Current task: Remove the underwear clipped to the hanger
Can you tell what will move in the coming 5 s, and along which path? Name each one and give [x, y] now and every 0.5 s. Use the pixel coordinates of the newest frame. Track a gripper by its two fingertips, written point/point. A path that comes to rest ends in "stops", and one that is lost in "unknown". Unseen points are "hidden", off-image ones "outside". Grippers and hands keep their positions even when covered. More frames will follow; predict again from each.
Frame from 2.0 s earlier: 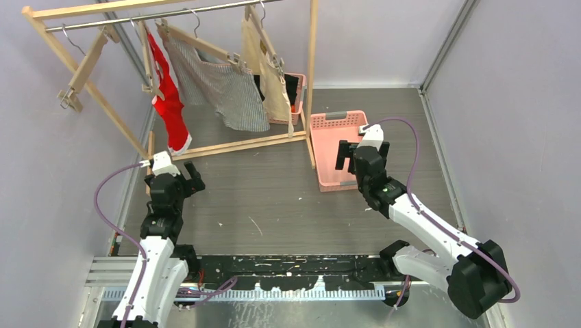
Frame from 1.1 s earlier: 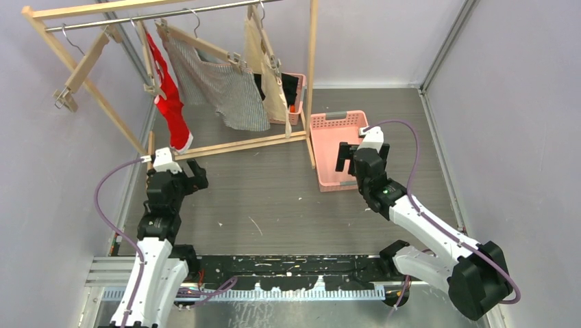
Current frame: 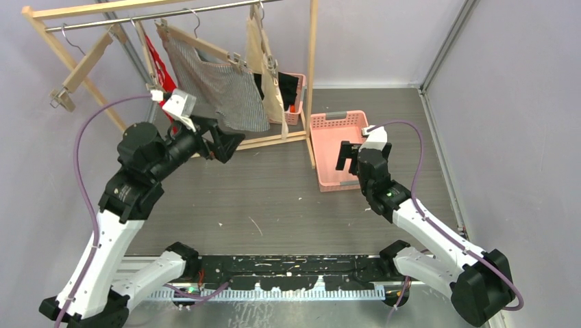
red underwear: [171, 101] [174, 101] [176, 101] [177, 101] [176, 101] [176, 101] [176, 101] [174, 101] [172, 99] [174, 93] [172, 88]
robot's left gripper: [218, 121]/[244, 133] [188, 71]/[223, 80] [157, 66]/[199, 68] [148, 61]/[190, 59] [138, 66]/[174, 61] [137, 71]/[165, 64] [141, 70]/[165, 63] [139, 67]/[158, 61] [139, 65]/[154, 60] [151, 61]/[154, 60] [154, 61]/[158, 60]
robot's right gripper: [342, 153]/[369, 154] [340, 153]/[367, 154] [335, 155]/[362, 154] [331, 158]/[357, 157] [328, 160]/[354, 157] [326, 161]/[352, 158] [323, 165]/[348, 161] [323, 168]/[347, 165] stops

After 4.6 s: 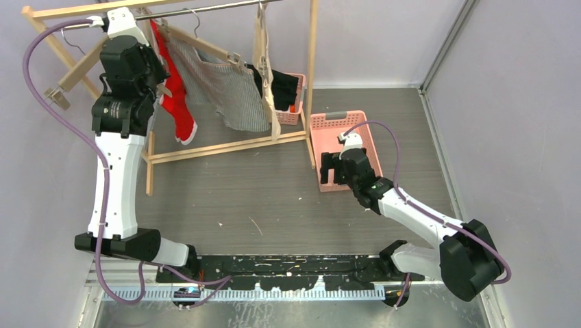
red underwear: [174, 92] [172, 87] [168, 86] [163, 107] [183, 161] [212, 199] [236, 195] [249, 189] [246, 195] [222, 213] [234, 201]
wooden clip hanger: [152, 49] [150, 49] [145, 52] [139, 73] [165, 135] [205, 175] [234, 169] [244, 162] [247, 158] [249, 153] [252, 141]
robot's left gripper: [151, 61]/[155, 60] [153, 60]/[156, 59] [141, 58]/[145, 57] [137, 89]/[141, 89] [163, 150]/[167, 150] [193, 192]/[195, 192] [224, 177]/[225, 179] [233, 169]/[234, 170] [233, 166]/[235, 167] [235, 163]/[237, 165] [238, 153]/[239, 154]
robot's right gripper: [322, 170]/[346, 166] [321, 171]/[346, 168] [319, 171]/[343, 167] [317, 172]/[341, 168] [316, 165]/[341, 160] [299, 153]/[321, 146] [282, 133]/[301, 119] [272, 143]/[282, 126] [276, 138]/[281, 125] [276, 132]/[279, 123] [281, 135]/[287, 125]

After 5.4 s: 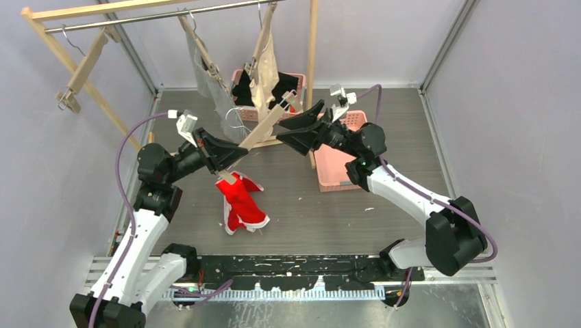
red underwear: [241, 204] [256, 202] [266, 201] [269, 198] [274, 198] [276, 199] [281, 197] stops
wooden clip hanger: [258, 133] [266, 131] [273, 129] [276, 129] [278, 128] [279, 128] [279, 129] [279, 129] [275, 127] [236, 130] [192, 126]
robot's left gripper: [246, 147]/[247, 148] [261, 146]/[261, 147] [266, 146]/[266, 148] [257, 144]/[269, 157] [257, 149]/[268, 158] [259, 155]/[262, 157] [259, 150]/[265, 159] [265, 155]/[266, 157] [267, 157]/[268, 159] [227, 165]/[229, 167] [186, 166]/[189, 167]
robot's right gripper: [277, 134]/[279, 122] [270, 133]/[272, 121] [270, 120]/[271, 119] [272, 120]/[273, 117] [276, 118]/[277, 116] [278, 117]/[279, 114] [276, 119]/[277, 117] [276, 122]/[277, 119] [276, 122]/[277, 117] [280, 143]/[287, 130] [274, 188]/[286, 177]

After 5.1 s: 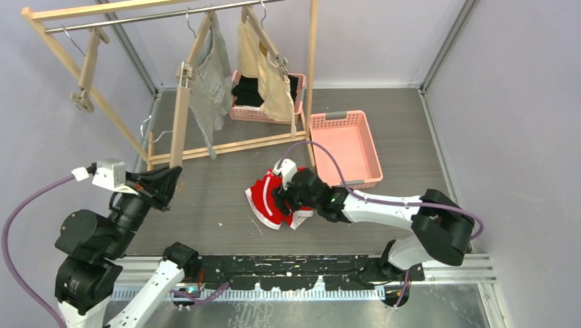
red underwear: [281, 197] [278, 197] [278, 189] [303, 165] [350, 138] [345, 147] [344, 151] stops
wooden clip hanger: [179, 124] [154, 114] [158, 98] [169, 82] [164, 78] [155, 62] [145, 52] [133, 51] [128, 49] stops
robot's left gripper: [176, 163]/[180, 164] [149, 145]/[153, 145] [161, 138]/[165, 137] [164, 106]/[168, 106] [157, 101]/[161, 101] [149, 88]/[154, 89] [143, 82]/[147, 81] [134, 77]/[138, 76] [130, 73]/[134, 72] [133, 72]/[137, 71] [122, 75]/[129, 74]
robot's right gripper: [275, 203]/[287, 191] [277, 214]/[284, 206] [280, 204]/[281, 203] [317, 132]/[317, 132] [358, 120]/[359, 119] [351, 128]/[351, 128] [350, 142]/[350, 142] [349, 143]/[349, 143] [345, 148]/[346, 148] [344, 148]/[344, 148] [339, 146]/[351, 144]

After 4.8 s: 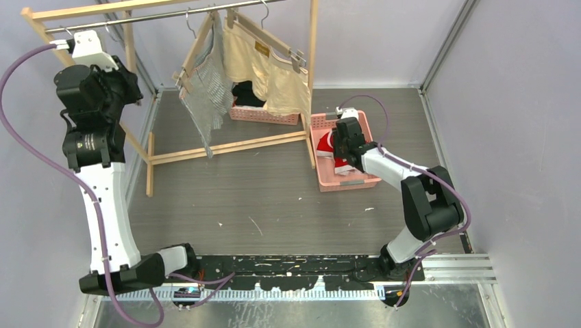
wooden clip hanger: [129, 51] [125, 56] [125, 58] [128, 53] [121, 56] [116, 58] [115, 60] [117, 61] [119, 59] [120, 57] [124, 56]
grey striped underwear: [207, 89] [207, 89] [207, 89] [207, 89] [207, 89] [208, 87] [210, 79] [212, 72] [200, 64] [197, 69] [204, 118]
wooden clip hanger: [197, 46] [197, 46] [197, 46] [197, 46] [197, 46] [197, 45] [196, 42] [194, 40] [185, 38] [176, 47] [191, 94]
robot's left gripper: [127, 75]/[134, 74] [113, 76]/[123, 74] [88, 84]/[103, 81] [123, 51]/[132, 50] [182, 46]/[190, 47] [184, 55]/[193, 56] [189, 59]/[194, 60] [189, 58]/[192, 59] [179, 56]/[182, 56] [170, 63]/[172, 63] [185, 115]/[187, 115]
robot's right gripper: [339, 149]/[349, 148] [339, 141]/[354, 139] [344, 129]/[361, 128] [348, 128]/[364, 128] [339, 129]/[356, 128] [341, 131]/[358, 129] [341, 131]/[358, 129] [341, 133]/[358, 130] [340, 134]/[356, 132] stops

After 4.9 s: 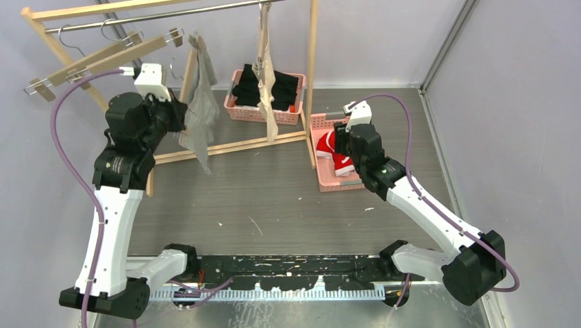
grey striped underwear: [200, 107] [222, 166] [250, 191] [269, 192] [273, 186] [269, 185] [272, 186] [274, 186] [274, 185] [267, 190] [245, 208]
wooden clip hanger: [186, 83] [212, 142] [241, 172] [261, 171] [263, 165] [263, 163] [263, 162] stops
robot's left gripper: [182, 104]/[184, 104] [204, 163]/[206, 163] [229, 185]/[230, 186] [241, 182]/[242, 183] [242, 175]/[243, 177] [242, 175]/[243, 176] [244, 174]/[245, 175] stops
robot's right gripper: [338, 135]/[354, 133] [324, 135]/[344, 130] [317, 127]/[335, 120] [303, 136]/[315, 124] [311, 125]/[323, 114] [312, 125]/[317, 113] [306, 136]/[306, 123] [296, 140]/[297, 134] [295, 139]/[296, 129] stops

